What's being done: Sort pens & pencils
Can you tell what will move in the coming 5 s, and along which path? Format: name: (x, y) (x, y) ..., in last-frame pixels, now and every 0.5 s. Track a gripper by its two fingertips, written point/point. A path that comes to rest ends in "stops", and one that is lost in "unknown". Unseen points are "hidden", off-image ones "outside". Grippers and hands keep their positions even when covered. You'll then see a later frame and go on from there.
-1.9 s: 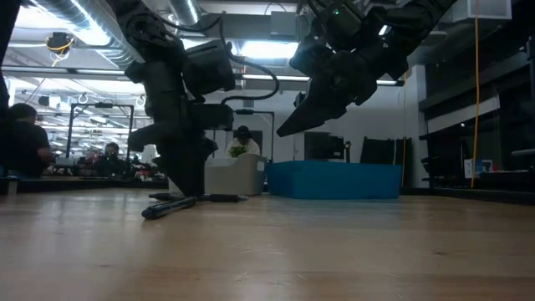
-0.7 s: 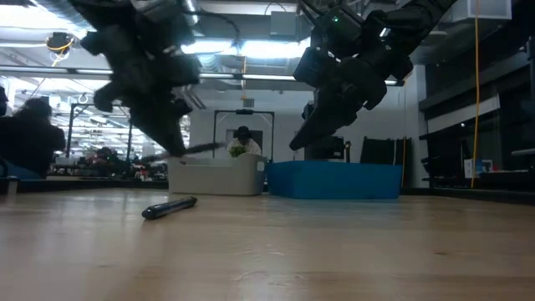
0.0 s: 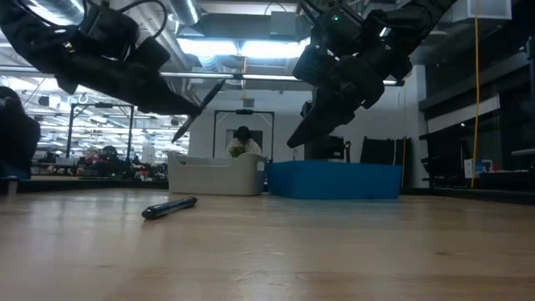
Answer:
black pen: (199, 111) (200, 114) (204, 124) (211, 133) (210, 143) (205, 155) (197, 166) hidden hidden hidden hidden
robot's left gripper: (200, 111)/(200, 111) (201, 114)/(201, 114) (205, 123)/(205, 123) (212, 134)/(213, 134) (212, 142)/(212, 142) (203, 159)/(203, 159) (204, 177)/(204, 177) (213, 167)/(213, 169) (211, 138)/(211, 138) (203, 140)/(203, 137) (182, 137)/(182, 136)
robot's right gripper: (291, 141)/(288, 145) (291, 141)/(288, 145) (291, 142)/(288, 145) (295, 145)/(292, 148) (298, 148)/(294, 150) (299, 148)/(295, 151) (300, 150)/(296, 152) (301, 151)/(298, 154) (302, 152)/(298, 155) (308, 158)/(305, 161) (312, 157)/(308, 161)

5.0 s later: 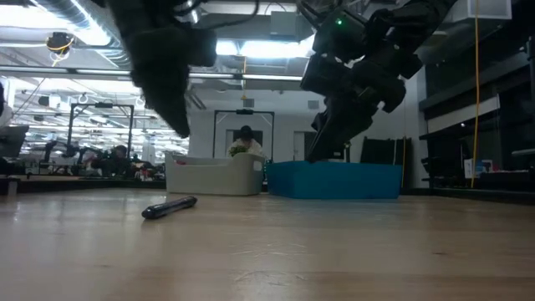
black pen: (171, 207) (171, 207) (171, 207) (171, 207) (171, 205) (169, 205) (168, 205) (171, 205) (176, 182) (186, 149) (196, 115)
robot's left gripper: (185, 136)/(186, 134) (175, 151)/(179, 147) (175, 181)/(179, 178) (173, 196)/(178, 194) (178, 206)/(184, 203) (169, 225)/(174, 223) (165, 226)/(166, 226) (170, 222)/(170, 223) (180, 184)/(180, 184) (194, 109)/(194, 109) (208, 78)/(208, 78)
robot's right gripper: (312, 157)/(308, 161) (318, 154)/(312, 158) (324, 141)/(317, 148) (330, 142)/(322, 149) (331, 142)/(322, 149) (331, 142)/(322, 149) (331, 142)/(323, 149) (331, 142)/(323, 149) (331, 142)/(322, 149) (328, 145)/(320, 150) (329, 147)/(320, 151)

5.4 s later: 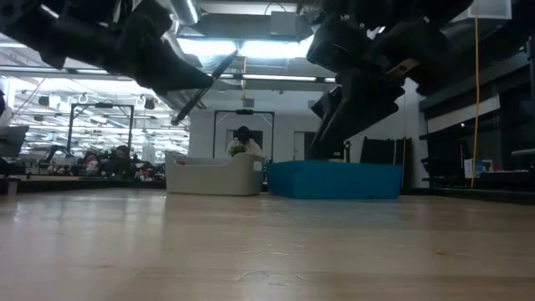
black pen: (205, 88) (203, 102) (203, 115) (207, 128) (211, 140) (208, 151) (204, 160) (193, 166) hidden hidden hidden
robot's left gripper: (211, 83)/(211, 83) (211, 100)/(211, 100) (202, 109)/(202, 109) (215, 114)/(215, 114) (226, 131)/(226, 131) (210, 148)/(210, 148) (208, 164)/(208, 164) (198, 173)/(198, 173) (204, 171)/(204, 171) (222, 103)/(221, 101) (172, 30)/(170, 27)
robot's right gripper: (322, 146)/(314, 150) (299, 142)/(294, 144) (295, 146)/(291, 147) (294, 150)/(291, 151) (305, 160)/(302, 161) (305, 159)/(301, 160) (305, 159)/(302, 160) (306, 160)/(303, 161) (306, 160)/(303, 161) (307, 137)/(304, 139) (359, 16)/(350, 24)

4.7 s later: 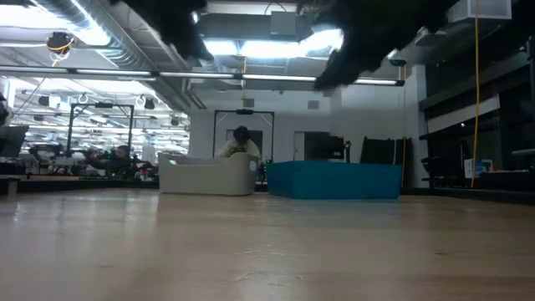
robot's left gripper: (212, 63)/(211, 61) (142, 7)/(139, 4) outside (116, 25)/(112, 21) (124, 36)/(121, 32) (129, 47)/(126, 44) (125, 62)/(121, 60) stops
robot's right gripper: (316, 89)/(313, 93) outside outside outside/(461, 5) outside/(462, 11) outside/(466, 8) (475, 17)/(458, 27) (473, 29)/(456, 39) stops

